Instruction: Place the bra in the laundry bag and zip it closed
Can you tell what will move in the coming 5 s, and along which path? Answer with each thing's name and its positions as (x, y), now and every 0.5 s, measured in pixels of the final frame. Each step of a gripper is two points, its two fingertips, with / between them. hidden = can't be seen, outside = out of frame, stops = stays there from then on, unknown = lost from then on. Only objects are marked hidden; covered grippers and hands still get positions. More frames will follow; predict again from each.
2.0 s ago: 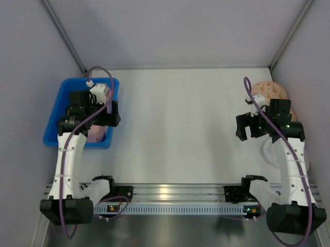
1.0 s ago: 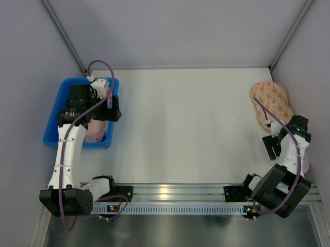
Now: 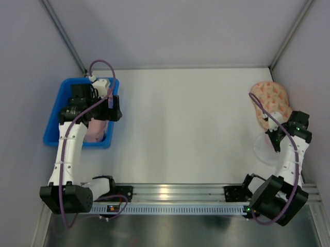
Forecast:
white mesh laundry bag with pink trim: (273, 149) (230, 133) (194, 129) (181, 128) (189, 125) (191, 124) (195, 116) (201, 103) (193, 105) stops
robot's left gripper: (104, 113)/(121, 115) (104, 112)/(121, 114) (115, 107)/(129, 111) (144, 117)/(153, 120) (156, 120)/(163, 120) (158, 129)/(164, 129) (172, 105)/(172, 105) (174, 105)/(174, 105) (164, 98)/(175, 99) (128, 73)/(144, 76) (83, 105)/(99, 105)
robot's right gripper: (276, 148)/(276, 148) (236, 128)/(236, 128) (205, 113)/(205, 113) (213, 114)/(213, 114) (223, 118)/(223, 118) (222, 119)/(222, 119) (236, 107)/(236, 107) (228, 106)/(228, 106) (229, 97)/(236, 103) (236, 82)/(250, 82) (231, 99)/(248, 93)

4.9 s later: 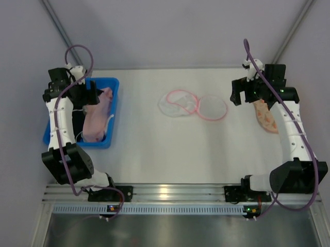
pink bra: (97, 115) (97, 115) (97, 113) (97, 100) (111, 92) (123, 90) (126, 95) (130, 96) (133, 94) (134, 93) (134, 97)
robot's left gripper: (82, 102)/(99, 101) (89, 121)/(100, 121) (95, 124)/(95, 124) (90, 93)/(90, 93) (106, 83)/(106, 83) (113, 81)/(113, 81) (117, 85)/(117, 85) (117, 87)/(117, 87) stops
robot's right gripper: (231, 99)/(248, 92) (225, 106)/(240, 102) (223, 112)/(238, 108) (219, 112)/(233, 106) (205, 107)/(216, 92) (167, 117)/(172, 97) (136, 108)/(139, 97) (138, 110)/(142, 100) (136, 98)/(145, 87) (140, 92)/(151, 82) (144, 96)/(152, 88)

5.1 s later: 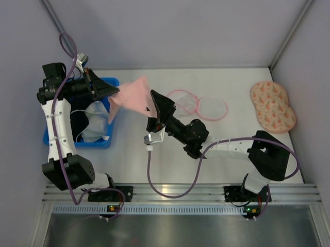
pink bra: (134, 98) (136, 105) (182, 140) (180, 149) (175, 151) (180, 139) (185, 139) (187, 139) (187, 141) (199, 155) (200, 164)
robot's left gripper: (119, 89)/(119, 89) (121, 92)/(122, 91) (113, 93)/(121, 91) (111, 104)/(121, 105) (110, 103)/(120, 103) (115, 118)/(125, 121) (148, 139)/(153, 152) (174, 165)/(170, 178) (177, 169)/(176, 170) (184, 161)/(184, 161) (172, 148)/(173, 154)
robot's right gripper: (145, 96)/(150, 91) (147, 95)/(147, 95) (169, 88)/(169, 88) (176, 118)/(176, 118) (168, 118)/(168, 118) (190, 105)/(190, 105) (199, 105)/(199, 105) (197, 109)/(197, 108) (200, 115)/(200, 115) (211, 122)/(211, 122) (218, 141)/(218, 141)

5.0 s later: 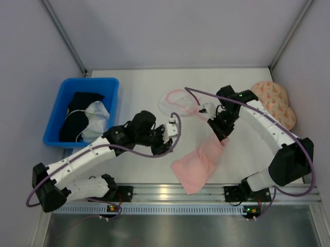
pink bra: (200, 164) (205, 160) (208, 156) (211, 149) (194, 145) (197, 150) (194, 152) (190, 152) (186, 152) stops
robot's left gripper: (172, 147)/(173, 151) (178, 175)/(173, 183) (184, 177)/(180, 181) (184, 159)/(184, 159) (166, 143)/(166, 143) (161, 139)/(161, 139) (153, 141)/(160, 140) (150, 141)/(158, 141) (149, 143)/(157, 142) (149, 143)/(157, 142) (151, 136)/(158, 140)
robot's right gripper: (218, 141)/(218, 141) (222, 134)/(222, 134) (220, 135)/(220, 135) (225, 137)/(225, 137) (230, 150)/(230, 150) (232, 155)/(232, 155) (230, 148)/(230, 148) (218, 149)/(218, 149) (208, 151)/(208, 151) (198, 147)/(203, 145) (193, 137)/(197, 135)

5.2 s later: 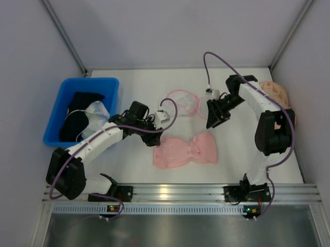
robot's left gripper: (157, 138)/(160, 144) (160, 142)/(160, 150) (163, 144)/(162, 151) (163, 146)/(163, 146) (172, 141)/(172, 141) (181, 146)/(181, 146) (182, 140)/(183, 146) (161, 137)/(165, 140) (154, 150)/(158, 148) (159, 150)/(163, 149) (164, 150)/(164, 150)
robot's right gripper: (206, 128)/(212, 128) (215, 141)/(222, 140) (216, 142)/(222, 141) (216, 143)/(222, 142) (216, 143)/(222, 141) (216, 145)/(222, 144) (218, 145)/(222, 144) (219, 147)/(222, 147) (215, 149)/(218, 149) stops

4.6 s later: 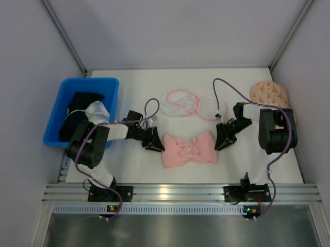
pink bra: (190, 150) (190, 150) (187, 145) (185, 142) (188, 142) (191, 143) (192, 143) (192, 141) (192, 139) (194, 135) (196, 120)
robot's left gripper: (162, 150)/(165, 149) (164, 149)/(164, 149) (163, 142)/(163, 142) (164, 138)/(164, 138) (185, 139)/(185, 139) (198, 144)/(198, 144) (201, 142)/(201, 142) (201, 140)/(201, 140) (200, 136)/(200, 136) (180, 106)/(186, 104) (162, 96)/(167, 95)
robot's right gripper: (215, 149)/(218, 150) (216, 150)/(216, 150) (212, 144)/(212, 144) (202, 143)/(202, 143) (198, 145)/(198, 145) (200, 145)/(200, 145) (201, 146)/(207, 149) (197, 143)/(203, 148) (197, 148)/(197, 148) (199, 143)/(199, 143) (201, 127)/(202, 127)

